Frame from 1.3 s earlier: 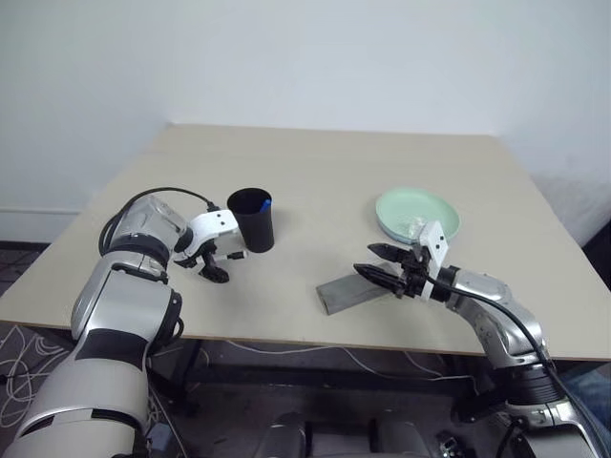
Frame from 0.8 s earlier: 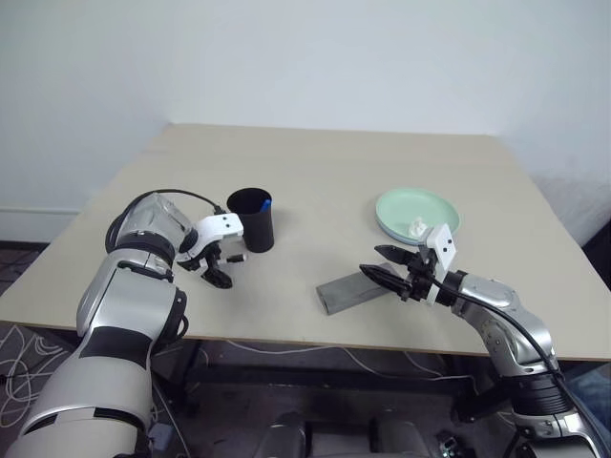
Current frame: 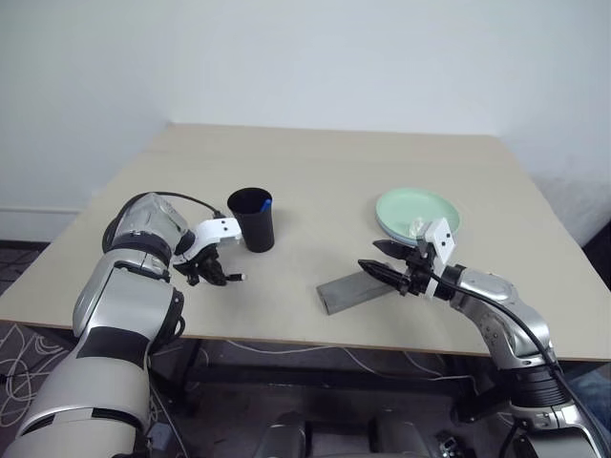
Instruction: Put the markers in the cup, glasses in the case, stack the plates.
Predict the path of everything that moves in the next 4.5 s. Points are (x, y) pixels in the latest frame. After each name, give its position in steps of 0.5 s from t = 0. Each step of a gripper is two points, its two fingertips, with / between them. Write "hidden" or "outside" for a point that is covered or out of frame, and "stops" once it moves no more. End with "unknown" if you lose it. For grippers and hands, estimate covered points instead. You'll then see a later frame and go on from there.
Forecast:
white marker with black cap: (217, 280) (237, 273) (272, 251) (286, 175) (243, 143) hidden hidden hidden hidden hidden
left gripper: (226, 284)/(221, 275) (246, 274)/(242, 267) (279, 251)/(276, 245) (291, 174)/(287, 169) (247, 142)/(241, 138) (256, 152)/(241, 144) (265, 162)/(241, 150) (276, 187)/(252, 173) (290, 226)/(267, 211) (296, 250)/(273, 236)
right gripper: (358, 260)/(372, 242) (357, 259)/(372, 241) (357, 257)/(371, 239) (359, 252)/(373, 233) (357, 250)/(370, 231) (356, 250)/(369, 230) (354, 249)/(368, 229) (380, 253)/(394, 236) (423, 261)/(439, 246) (453, 269)/(470, 257)

